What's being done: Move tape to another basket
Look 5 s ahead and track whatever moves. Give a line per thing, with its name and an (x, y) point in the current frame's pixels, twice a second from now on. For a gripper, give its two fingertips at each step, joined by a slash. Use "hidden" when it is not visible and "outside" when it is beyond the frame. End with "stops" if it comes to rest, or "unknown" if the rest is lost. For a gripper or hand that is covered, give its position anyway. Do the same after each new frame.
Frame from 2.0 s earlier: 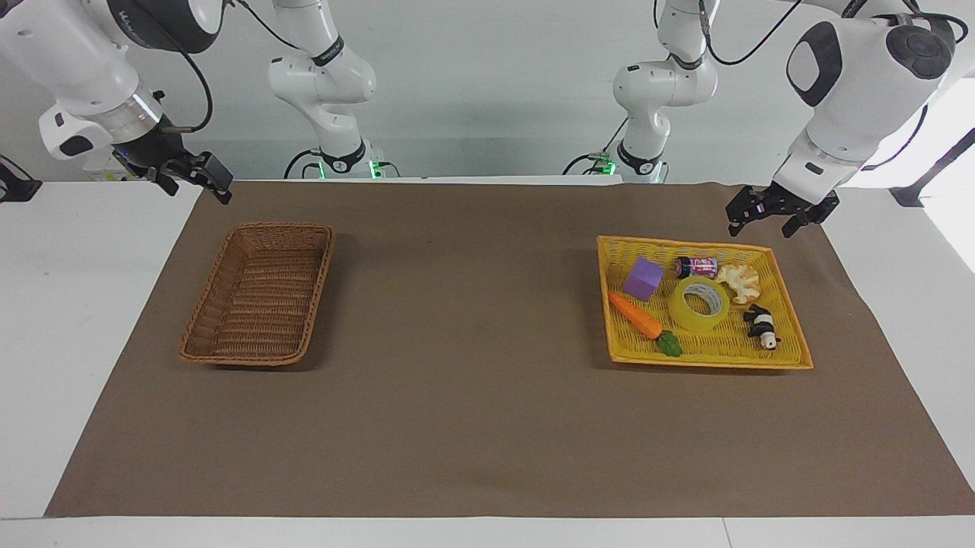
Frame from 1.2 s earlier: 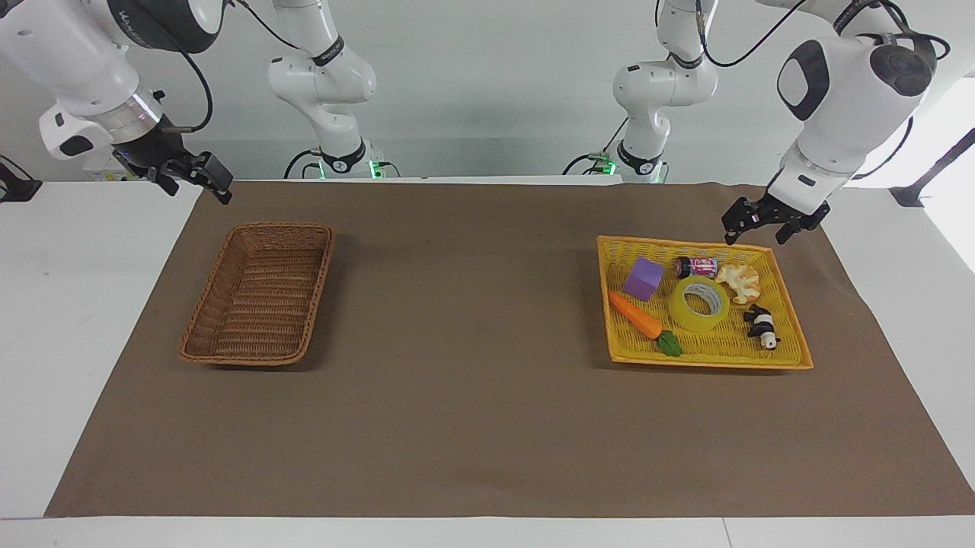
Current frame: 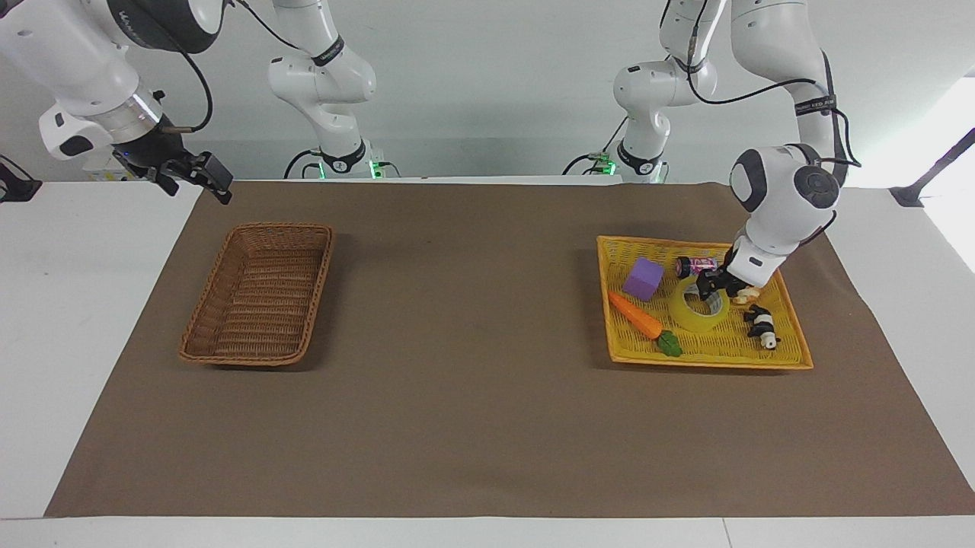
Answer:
yellow tape roll: (699, 304) (698, 304) (699, 296) (676, 277) (571, 257) (518, 239) (506, 233) stops
robot's left gripper: (705, 298)/(730, 294) (702, 303)/(715, 301) (711, 301)/(720, 300) (697, 283)/(707, 281) (585, 264)/(594, 263) (525, 244)/(534, 243) stops
robot's right gripper: (176, 191)/(225, 199) (176, 191)/(225, 199) (176, 191)/(225, 199) (176, 191)/(225, 199) (176, 192)/(226, 199) (235, 202)/(278, 188) (317, 208)/(344, 182) (383, 225)/(405, 199) (437, 243)/(458, 217) (454, 247)/(475, 222) (463, 244)/(485, 220)

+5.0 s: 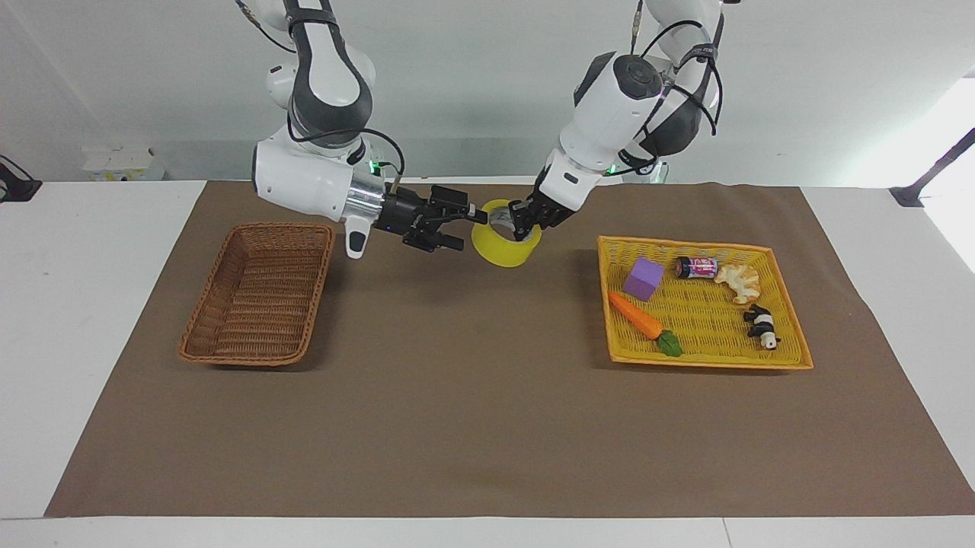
yellow tape roll: (506, 233) (506, 233) (506, 233) (506, 233) (506, 233) (504, 237) (448, 250) (338, 251) (274, 263) (272, 269) (274, 272)
robot's left gripper: (518, 239)/(527, 238) (518, 239)/(527, 238) (519, 240)/(528, 239) (519, 240)/(528, 239) (519, 240)/(528, 239) (516, 235)/(533, 233) (564, 232)/(603, 224) (714, 266)/(745, 250) (752, 265)/(790, 253) (770, 262)/(809, 252) (766, 262)/(806, 252)
robot's right gripper: (463, 244)/(486, 220) (465, 243)/(487, 219) (472, 243)/(495, 219) (478, 242)/(495, 225) (480, 241)/(494, 226) (479, 241)/(493, 227) (424, 248)/(436, 234) (311, 243)/(318, 230) (252, 262)/(257, 250) (252, 266)/(258, 254) (256, 269)/(264, 257)

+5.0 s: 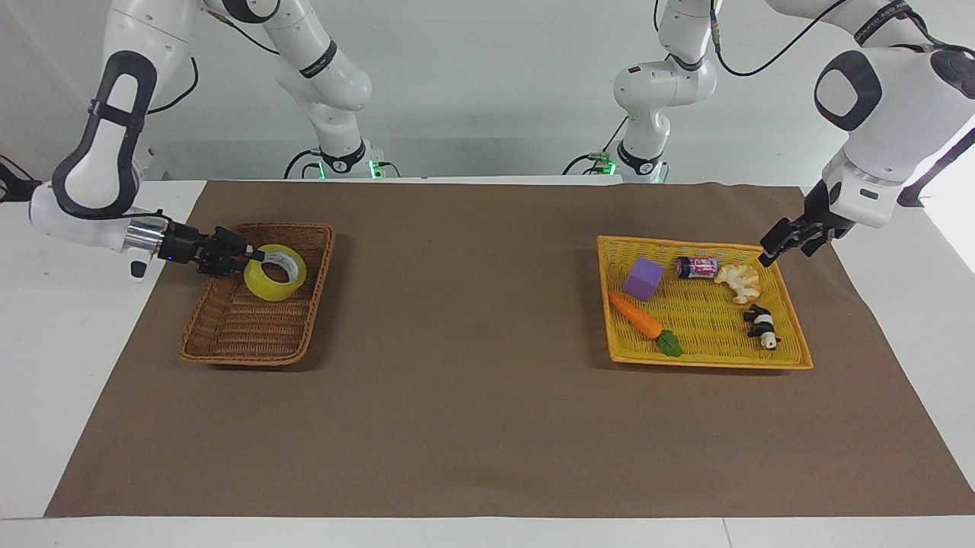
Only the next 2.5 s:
robot's left gripper: (766, 262)/(806, 252) (756, 256)/(798, 248) (747, 238)/(792, 232) stops
robot's right gripper: (256, 269)/(264, 257) (233, 275)/(251, 252) (204, 265)/(237, 241) (192, 229)/(239, 214) (187, 189)/(236, 189) (175, 198)/(225, 201)

